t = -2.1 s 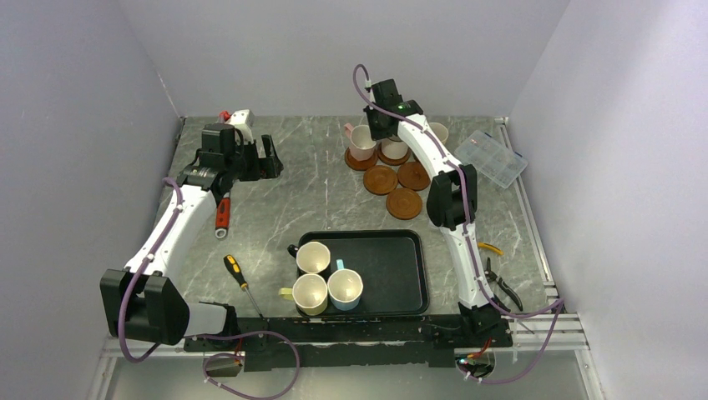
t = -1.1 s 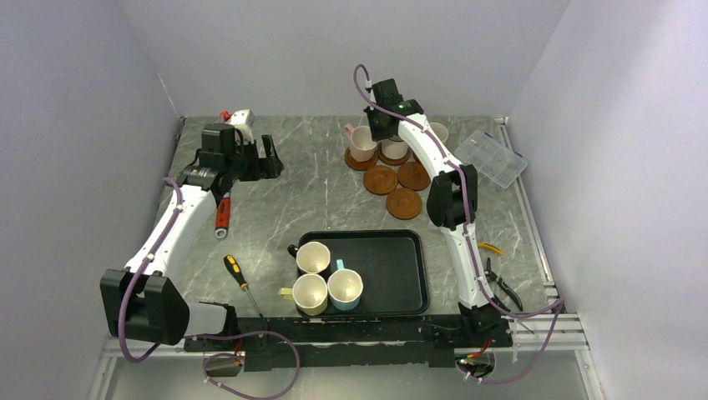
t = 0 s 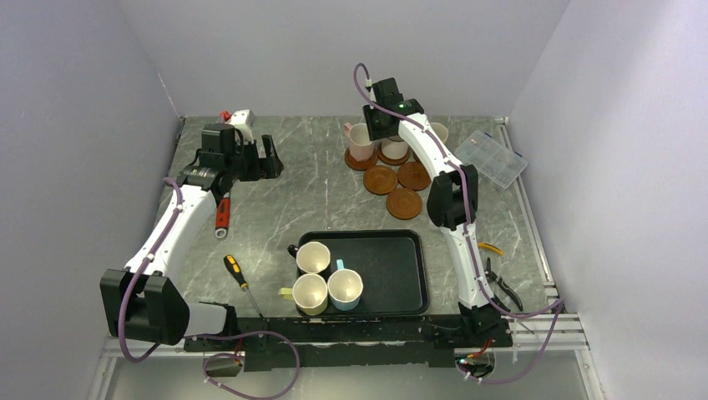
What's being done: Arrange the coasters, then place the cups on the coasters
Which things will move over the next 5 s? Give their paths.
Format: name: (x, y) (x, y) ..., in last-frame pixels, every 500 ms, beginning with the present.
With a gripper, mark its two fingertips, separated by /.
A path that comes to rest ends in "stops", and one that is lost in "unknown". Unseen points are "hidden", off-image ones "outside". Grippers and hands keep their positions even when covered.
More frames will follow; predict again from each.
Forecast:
blue mug: (345, 288) (345, 288) (345, 288) (345, 288) (345, 288) (346, 288) (352, 283) (357, 277) (361, 274) (376, 246) (384, 191)
robot's right gripper: (371, 139)/(379, 137) (367, 128)/(381, 124) (370, 153)/(387, 147) (356, 252)/(374, 249) (353, 277)/(368, 275) (361, 282)/(366, 281) (370, 266)/(373, 265) (371, 269)/(382, 267) (375, 273)/(380, 273) (392, 253)/(393, 253) (400, 186)/(400, 186)

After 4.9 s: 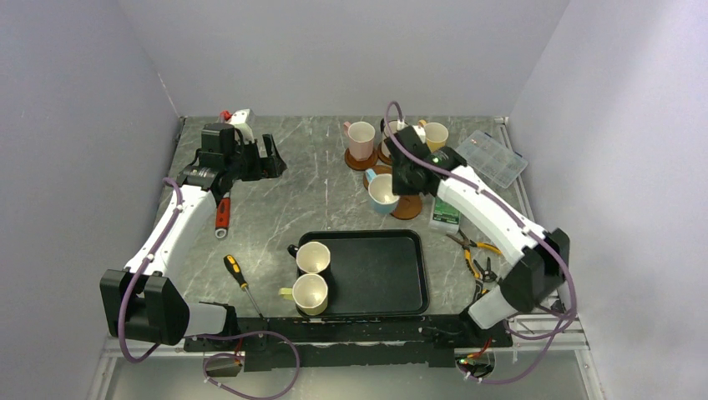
blue mug: (384, 192) (384, 181) (384, 170) stops
robot's right gripper: (401, 190)/(402, 190) (401, 172)/(402, 172) (399, 160)/(400, 160) (398, 161)/(399, 161) (397, 161)/(397, 161) (396, 160)/(397, 159) (392, 154)/(399, 153) (390, 155)/(401, 152) (394, 141)/(410, 138) (352, 204)/(371, 201) (329, 242)/(351, 239)

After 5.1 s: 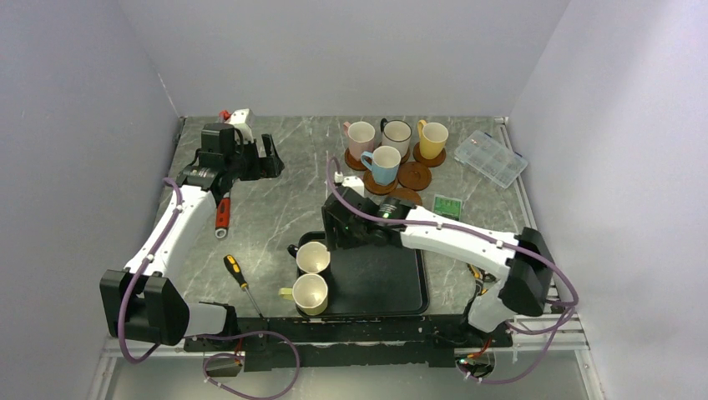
black mug: (312, 260) (312, 260) (314, 259) (316, 258) (328, 231) (421, 158) (430, 156) (426, 158) (422, 158) (420, 160) (419, 163)
robot's right gripper: (327, 243)/(348, 239) (321, 250)/(335, 246) (326, 257)/(332, 255) (331, 252)/(334, 251) (350, 215)/(352, 215) (441, 157)/(443, 157) (449, 153)/(451, 153) (442, 154)/(444, 154) (438, 154)/(440, 154) (436, 156)/(438, 156) (434, 159)/(436, 159)

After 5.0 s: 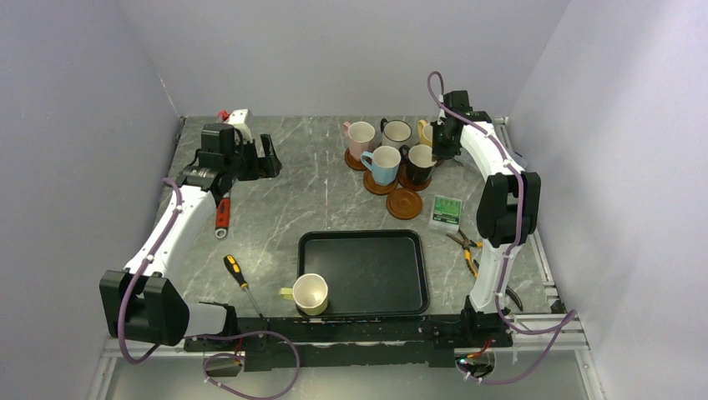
pale yellow-green mug: (309, 294) (309, 294) (309, 294) (309, 294) (309, 294) (309, 294) (309, 294) (309, 294) (312, 294) (325, 281) (365, 228)
robot's right gripper: (434, 159)/(436, 159) (432, 159)/(434, 159) (432, 158)/(434, 158) (427, 152)/(439, 152) (429, 133)/(448, 133) (374, 177)/(395, 169) (335, 247)/(354, 233) (319, 281)/(336, 267) (324, 289)/(330, 284) (332, 280)/(334, 279) (390, 220)/(392, 220)

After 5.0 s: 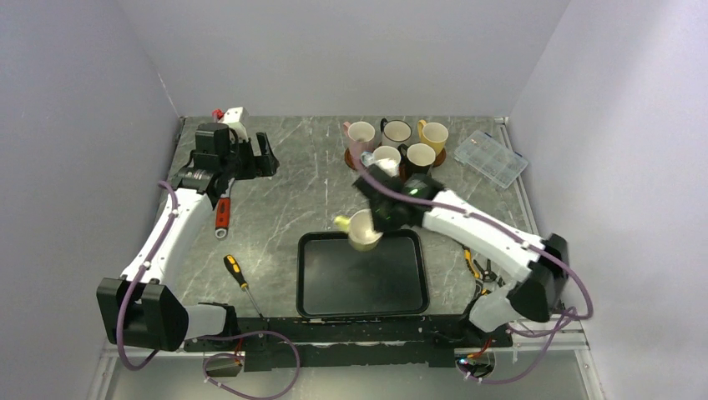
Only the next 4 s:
pale yellow-green mug: (363, 230) (407, 199) (409, 191) stops
robot's right gripper: (380, 226)/(382, 225) (430, 195)/(432, 195) (427, 190)/(429, 190) (424, 187)/(426, 187) (422, 186)/(424, 186) (421, 187)/(423, 187) (420, 187)/(422, 187) (415, 185)/(426, 184) (409, 179)/(438, 177)

